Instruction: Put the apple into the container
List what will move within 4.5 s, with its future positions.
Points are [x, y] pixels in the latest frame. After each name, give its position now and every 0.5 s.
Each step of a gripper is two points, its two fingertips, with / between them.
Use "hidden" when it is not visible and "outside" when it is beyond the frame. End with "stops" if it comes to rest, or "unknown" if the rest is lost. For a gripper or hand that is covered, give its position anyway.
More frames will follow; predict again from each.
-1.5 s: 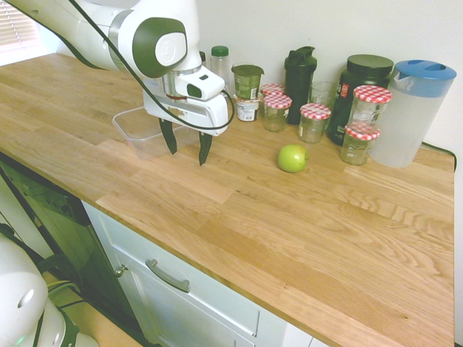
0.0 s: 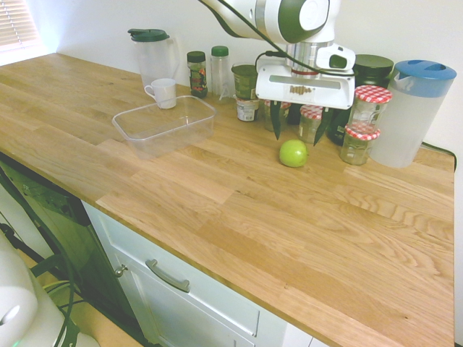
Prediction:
green apple: [293, 153] [293, 153] [293, 153] [284, 142] [258, 108] [201, 87] [164, 96] [166, 108] [174, 118] [179, 123]
gripper: [315, 142]/[281, 136] [310, 151]/[278, 146] [309, 158]/[277, 153] [308, 160]/[277, 155] [302, 135]/[276, 131] [211, 90]/[187, 88] [173, 98]/[150, 96] [182, 122]/[161, 119] [189, 125]/[169, 121] [192, 122]/[167, 118]

